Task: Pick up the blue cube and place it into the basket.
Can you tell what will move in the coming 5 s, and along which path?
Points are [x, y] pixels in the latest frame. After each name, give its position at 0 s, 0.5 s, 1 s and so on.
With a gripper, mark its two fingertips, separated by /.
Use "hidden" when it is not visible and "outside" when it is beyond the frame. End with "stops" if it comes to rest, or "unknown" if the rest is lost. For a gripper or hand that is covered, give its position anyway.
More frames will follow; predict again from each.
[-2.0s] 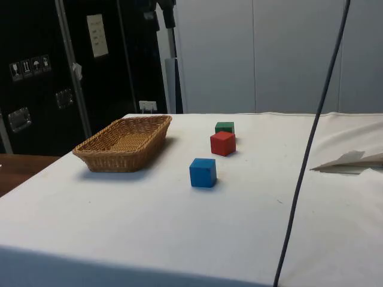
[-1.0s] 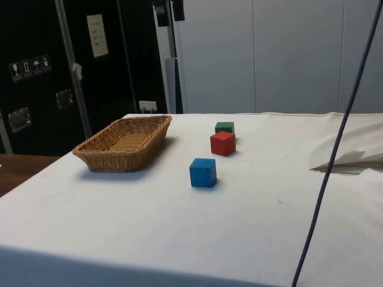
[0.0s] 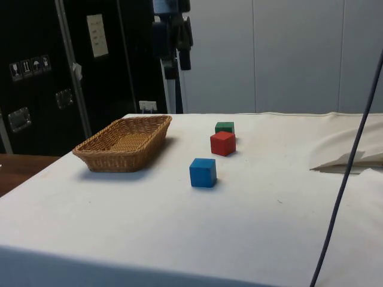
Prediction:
black robot gripper: [171, 78]/[186, 69] [179, 104]/[193, 93] [186, 129]/[200, 116] [192, 149]/[205, 134] [195, 155]/[208, 141] [195, 161]/[208, 146] [195, 167]/[207, 152] [196, 174]/[208, 159] [198, 180]/[209, 164] [199, 182]/[208, 167] [200, 179]/[207, 166]

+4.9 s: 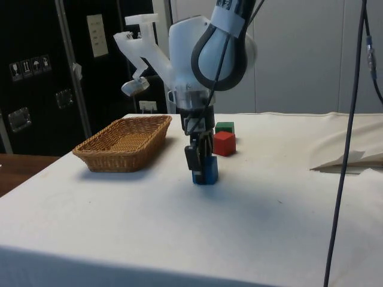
blue cube: [205, 170] [202, 152] [195, 134] [188, 116] [183, 107] [173, 100] [157, 94] [142, 94] [132, 99] [126, 107] [126, 121]
black robot gripper: [200, 182]/[207, 169] [197, 164]/[205, 152] [189, 146]/[198, 135] [181, 128]/[192, 118] [176, 119]/[189, 110] [166, 112]/[179, 103] [150, 106]/[163, 97] [133, 105]/[148, 97] [124, 110]/[138, 101] [119, 118]/[132, 109] [119, 131]/[132, 122]

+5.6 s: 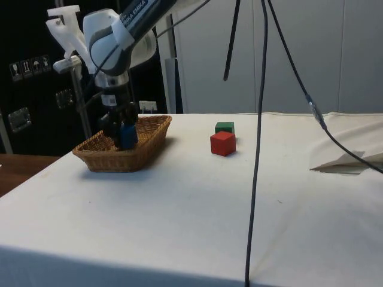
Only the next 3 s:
black robot gripper: [119, 146]/[131, 138] [117, 147]/[132, 137] [113, 147]/[134, 134] [109, 134]/[132, 121] [105, 117]/[129, 105] [101, 99]/[123, 88] [98, 87]/[119, 78]

